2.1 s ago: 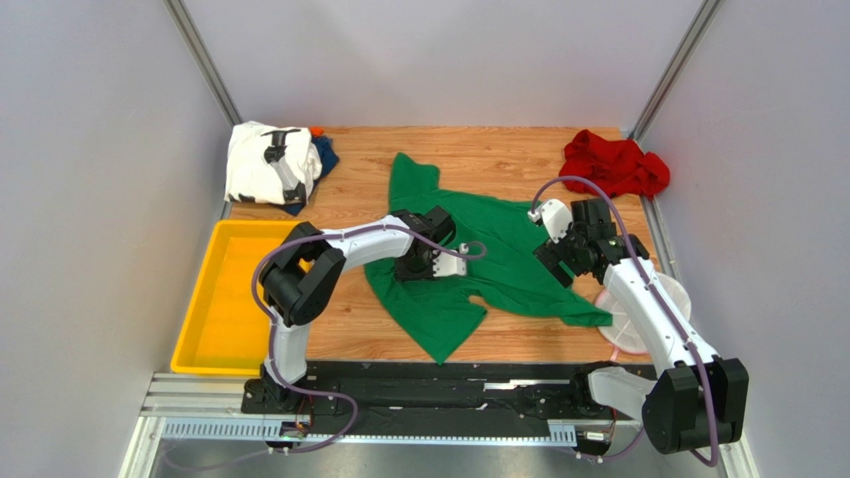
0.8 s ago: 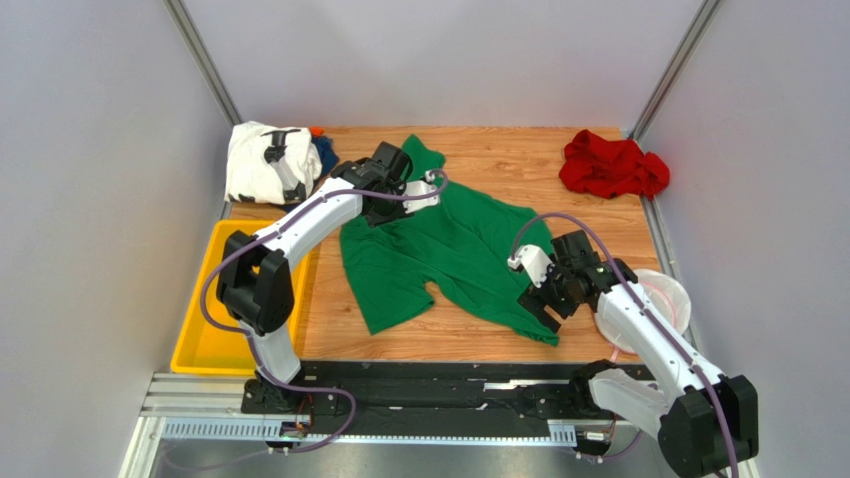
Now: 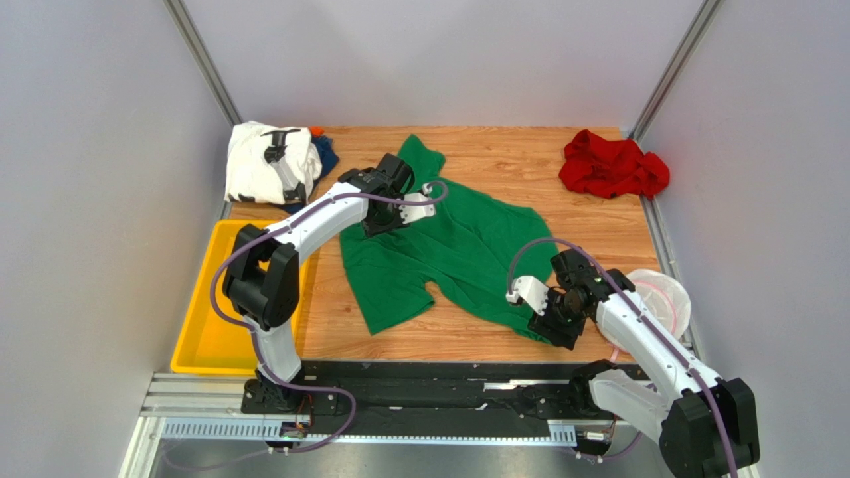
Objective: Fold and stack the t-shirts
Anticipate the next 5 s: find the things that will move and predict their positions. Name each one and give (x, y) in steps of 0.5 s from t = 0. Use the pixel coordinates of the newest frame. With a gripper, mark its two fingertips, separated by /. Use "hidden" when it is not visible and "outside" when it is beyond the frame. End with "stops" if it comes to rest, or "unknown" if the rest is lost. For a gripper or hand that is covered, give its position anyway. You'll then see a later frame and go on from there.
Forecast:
green t-shirt: (445, 246) (445, 246) (445, 246) (445, 246) (446, 243) (446, 242) (446, 242) (446, 242) (458, 228) (469, 184) (466, 131)
robot's left gripper: (371, 223)/(373, 232) (369, 223)/(372, 232) (368, 228)/(370, 236) (373, 267)/(374, 275) (372, 319)/(372, 328) (382, 327)/(382, 337) (382, 329)/(382, 329) (380, 327)/(380, 327) (374, 228)/(374, 228) (334, 120)/(334, 120) (327, 47)/(327, 47)
robot's right gripper: (555, 344)/(561, 324) (553, 344)/(557, 329) (552, 339)/(553, 335) (553, 332)/(553, 332) (550, 308)/(550, 308) (552, 303)/(552, 303) (553, 301)/(553, 301) (555, 301)/(555, 301) (559, 254)/(559, 254) (589, 153)/(589, 153) (610, 61)/(610, 61)

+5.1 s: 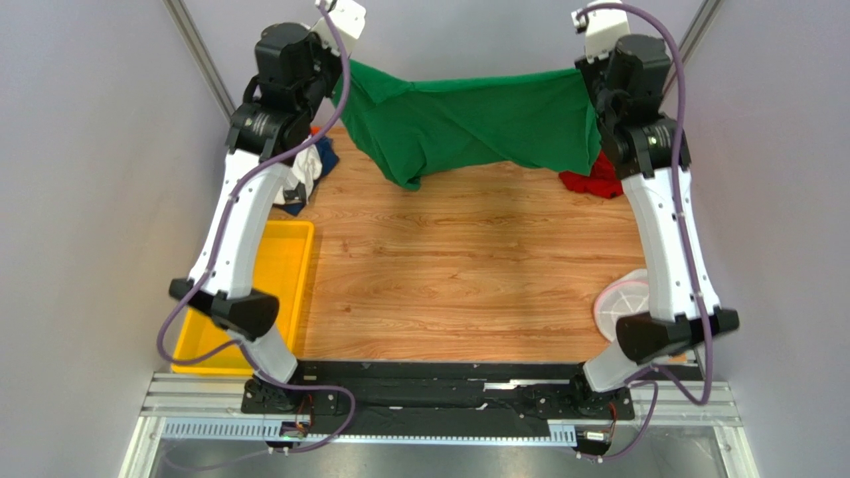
green t-shirt: (465, 122) (457, 172) (457, 177) (463, 104) (458, 145) (479, 190) (471, 146) (451, 94) (454, 148) (454, 140) (458, 66)
robot's left gripper: (321, 52)/(321, 52) (193, 86)/(193, 86) (253, 35)/(253, 35) (291, 21)/(291, 21) (289, 91)/(289, 91) (311, 113)/(311, 113) (307, 36)/(307, 36) (258, 1)/(258, 1) (213, 59)/(213, 59) outside outside
robot's right gripper: (616, 67)/(616, 67) (706, 106)/(706, 106) (663, 88)/(663, 88) (649, 34)/(649, 34) (627, 139)/(627, 139) (630, 132)/(630, 132) (624, 73)/(624, 73) (656, 38)/(656, 38) (682, 92)/(682, 92) (641, 65)/(641, 65) (642, 15)/(642, 15)

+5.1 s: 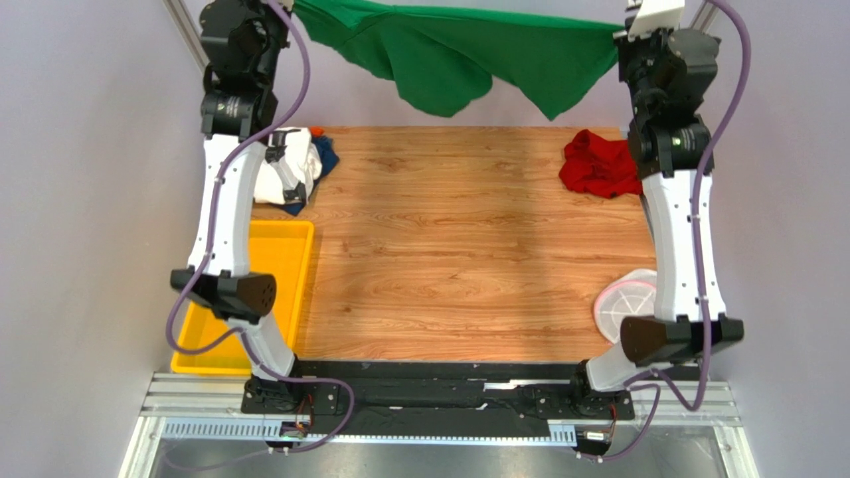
green t-shirt: (460, 53) (461, 169) (460, 209) (456, 224) (452, 236) (450, 240) stops
robot's left gripper: outside (351, 197)/(351, 197) (340, 259)/(340, 259) (333, 292)/(333, 292) (330, 315)/(330, 315) (332, 321)/(332, 321) (332, 327)/(333, 331) (338, 299)/(340, 312) (369, 169)/(379, 186) (382, 152)/(392, 167) (378, 157)/(387, 172)
robot's right gripper: (643, 33)/(643, 33) (583, 191)/(583, 191) (570, 260)/(570, 260) (573, 282)/(573, 282) (576, 297)/(576, 297) (577, 302)/(577, 302) (574, 313)/(585, 301) (568, 302)/(592, 278) (546, 189)/(577, 172) (536, 181)/(563, 166) (537, 181)/(565, 165)

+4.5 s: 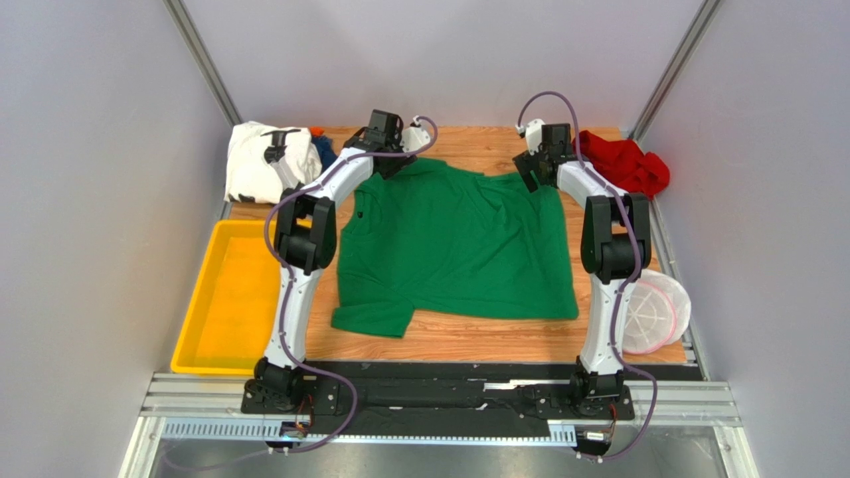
robot's left gripper: (382, 154)/(391, 169) (378, 158)/(387, 174) (372, 166)/(381, 181) (368, 161)/(376, 176) (362, 164)/(368, 179) (350, 169)/(357, 183) (345, 167)/(352, 181) (344, 163)/(351, 178) (339, 163)/(349, 179) (328, 160)/(345, 182) (343, 243)/(352, 270)
robot's right gripper: (535, 182)/(563, 167) (537, 181)/(564, 166) (537, 183)/(564, 168) (540, 185)/(566, 168) (545, 180)/(569, 162) (550, 178)/(574, 160) (550, 169)/(574, 151) (544, 171)/(568, 152) (545, 166)/(571, 148) (548, 186)/(576, 166) (561, 259)/(586, 235)

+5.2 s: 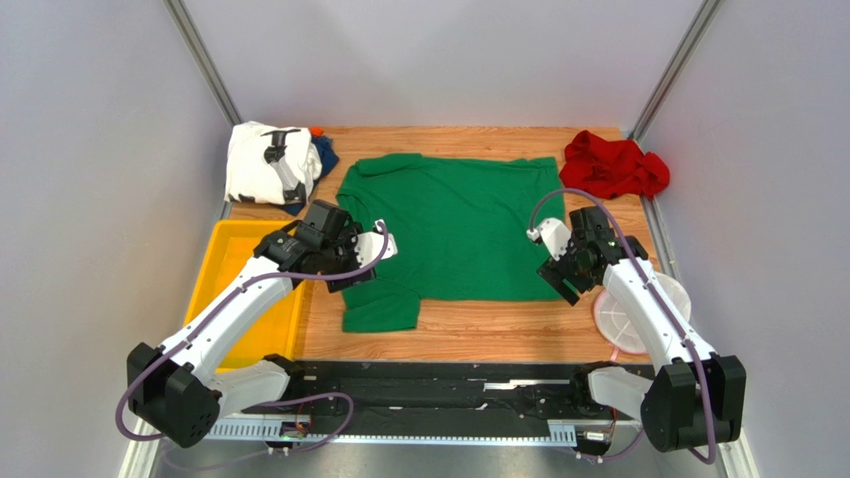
robot's left gripper: (344, 252)/(351, 279) (351, 298)/(353, 322) (352, 311)/(354, 333) (351, 311)/(353, 333) (349, 307)/(351, 330) (350, 319)/(350, 341) (354, 321)/(352, 341) (353, 327)/(353, 328) stops
robot's right gripper: (567, 295)/(590, 271) (569, 315)/(590, 292) (567, 312)/(587, 290) (566, 313)/(586, 291) (566, 315)/(586, 293) (566, 317)/(585, 295) (565, 318)/(585, 297) (565, 318)/(585, 296) (566, 317)/(585, 295) (562, 304)/(576, 288) (562, 298)/(571, 287)

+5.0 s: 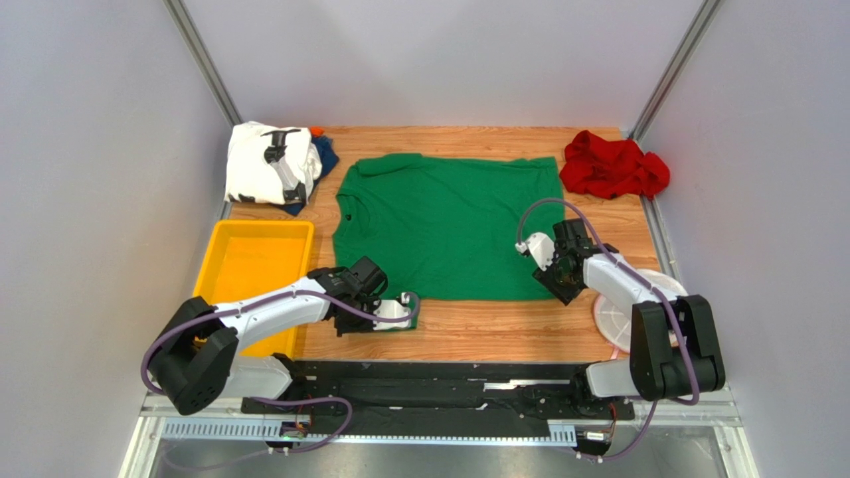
green t-shirt: (446, 234) (446, 234) (446, 234) (449, 241) (451, 245) (453, 239) (455, 229) (457, 224) stops
robot's left gripper: (353, 327)/(353, 327) (353, 327)/(353, 327) (353, 327)/(353, 327) (346, 328)/(346, 328) (339, 323)/(339, 323) (362, 277)/(362, 277) (364, 234)/(364, 234) (375, 207)/(375, 207) (377, 202)/(377, 202) (368, 193)/(368, 193) (371, 187)/(371, 187)
robot's right gripper: (562, 298)/(571, 288) (567, 300)/(576, 291) (572, 297)/(572, 297) (583, 301)/(583, 301) (587, 304)/(587, 304) (582, 275)/(582, 275) (578, 254)/(578, 254) (577, 245)/(577, 245) (576, 234)/(576, 234) (575, 232)/(575, 232) (576, 227)/(576, 227)

